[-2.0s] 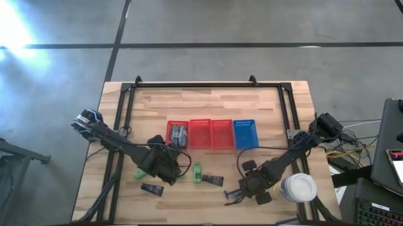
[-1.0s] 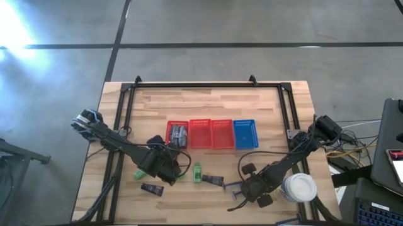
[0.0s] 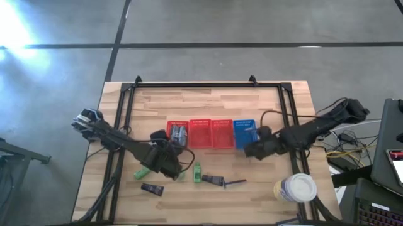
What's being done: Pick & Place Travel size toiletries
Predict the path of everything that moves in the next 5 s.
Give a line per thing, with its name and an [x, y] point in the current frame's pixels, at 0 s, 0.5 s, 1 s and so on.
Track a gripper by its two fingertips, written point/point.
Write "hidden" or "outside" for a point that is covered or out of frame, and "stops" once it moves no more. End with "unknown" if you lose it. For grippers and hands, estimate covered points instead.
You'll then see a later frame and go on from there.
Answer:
dark disposable razor: [253, 134] hidden hidden hidden [245, 135] [245, 135] [245, 135] [245, 135] [245, 135] [245, 135] hidden
robot's left gripper: [173, 141]/[177, 151] [177, 138]/[181, 148] [173, 135]/[178, 144] [172, 135]/[177, 144] [172, 135]/[177, 144] [172, 135]/[177, 144] [172, 135]/[177, 144] [172, 135]/[177, 144] [174, 134]/[179, 143] [174, 134]/[179, 143] [166, 158]/[167, 169]
robot's right gripper: [253, 148]/[254, 148] [249, 142]/[250, 142] [249, 141]/[250, 141] [242, 142]/[248, 140] [239, 176]/[239, 170] [232, 186]/[230, 179] [231, 185]/[230, 180] [234, 176]/[234, 175] [243, 131]/[245, 131] [244, 130]/[248, 130] [239, 137]/[245, 132]

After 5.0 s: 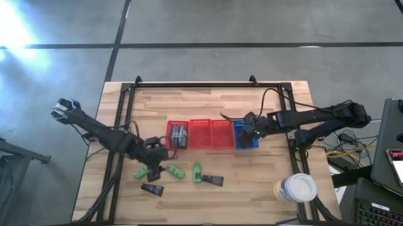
small green bottle: [144, 171] [144, 171] [144, 171] hidden [151, 171] [182, 142] [198, 129] [202, 133] stops
small green bottle: [176, 171] [176, 171] [176, 171] [176, 171] [176, 171] [176, 171] [176, 171] [176, 171] [176, 171] [176, 171] [184, 152]
robot's left gripper: [166, 158]/[167, 169] [144, 158]/[150, 167] [141, 166]/[148, 176] [143, 168]/[148, 179] [148, 172]/[150, 177] [188, 137]/[192, 139] [202, 129]/[206, 129] [197, 130]/[204, 131] [179, 158]/[175, 169] [181, 166]/[176, 175] [179, 167]/[176, 172]
robot's right gripper: [239, 137]/[245, 132] [239, 140]/[246, 134] [238, 140]/[247, 134] [238, 140]/[247, 133] [239, 139]/[246, 133] [239, 139]/[246, 134] [243, 134]/[251, 129] [246, 132]/[256, 127] [247, 134]/[256, 129] stops

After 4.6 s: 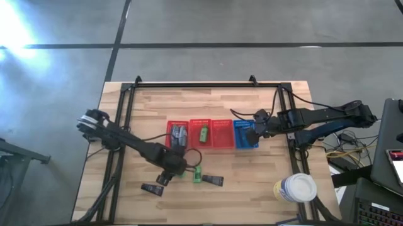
small green bottle: [176, 171] [186, 147] [195, 130] [196, 134] [197, 135] [197, 134] [198, 134] [198, 134] hidden hidden hidden
small green bottle: [197, 173] [197, 173] [197, 173] [197, 173] [197, 173] [197, 173] [197, 173] [198, 173] [204, 153] [209, 132] [208, 131]
robot's left gripper: [181, 166]/[176, 175] [181, 166]/[180, 170] [199, 127]/[202, 127] [198, 128]/[205, 128] [201, 150]/[197, 160] [200, 162]/[192, 167] [203, 168]/[195, 173] [201, 171]/[193, 175] [200, 162]/[197, 168] [207, 128]/[211, 129] [201, 127]/[207, 127]

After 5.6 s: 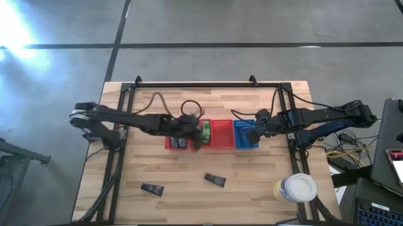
black toiletry tube: [152, 189] [152, 189] [153, 189] [153, 189] [154, 188] [156, 187] [159, 186] [179, 171] [199, 157] [216, 145] [218, 142]
robot's left gripper: [201, 130]/[206, 136] [161, 167]/[156, 177] [146, 184]/[141, 193] [146, 182]/[142, 192] [149, 182]/[145, 191] [149, 182]/[146, 189] [153, 183]/[151, 188] [172, 165]/[174, 169] [194, 145]/[195, 151] [208, 140]/[209, 146] [210, 138]/[212, 143]
robot's right gripper: [248, 134]/[258, 129] [247, 136]/[257, 131] [246, 135]/[257, 130] [247, 135]/[257, 130] [246, 135]/[257, 130] [247, 134]/[257, 129] [247, 134]/[257, 129] [245, 141]/[255, 135] [229, 140]/[234, 138] [225, 145]/[230, 143] [226, 144]/[229, 143]

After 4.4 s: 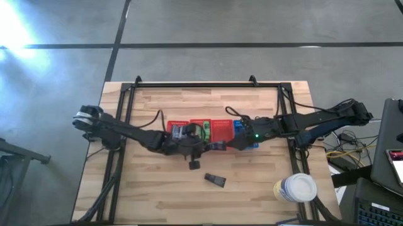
black toiletry tube: [215, 146] [217, 143] [219, 141] [221, 138] [225, 134] [228, 129] hidden hidden [227, 136] stops
robot's left gripper: [208, 142]/[209, 148] [211, 137]/[212, 143] [211, 138]/[213, 144] [211, 137]/[212, 143] [201, 137]/[204, 146] [188, 140]/[192, 149] [183, 142]/[187, 151] [182, 144]/[186, 152] [177, 151]/[179, 161] [172, 160]/[173, 170] [163, 165]/[164, 175]
robot's right gripper: [225, 145]/[231, 143] [226, 145]/[229, 143] [226, 142]/[228, 141] [226, 139]/[226, 139] [232, 130]/[232, 130] [229, 129]/[229, 129] [221, 129]/[221, 129] [217, 140]/[221, 134] [220, 167]/[223, 156] [213, 186]/[215, 175] [205, 187]/[209, 175]

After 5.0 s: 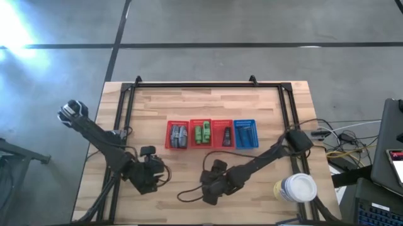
black toiletry tube: hidden hidden hidden hidden hidden [225, 134] [222, 135] [218, 137] stops
robot's left gripper: [163, 165]/[164, 175] [158, 161]/[159, 171] [156, 158]/[157, 167] [156, 157]/[157, 166] [157, 155]/[158, 165] [159, 147]/[161, 157] [160, 144]/[163, 153] [166, 142]/[168, 151] [174, 84]/[178, 90] [178, 98]/[180, 103] [165, 110]/[167, 115]
robot's right gripper: [205, 187]/[209, 175] [206, 181]/[210, 171] [209, 183]/[211, 170] [213, 182]/[214, 172] [214, 173]/[216, 169] [222, 126]/[227, 124] [218, 129]/[226, 128] [219, 134]/[227, 128] [218, 103]/[222, 100] [219, 107]/[223, 103] [221, 118]/[226, 114]

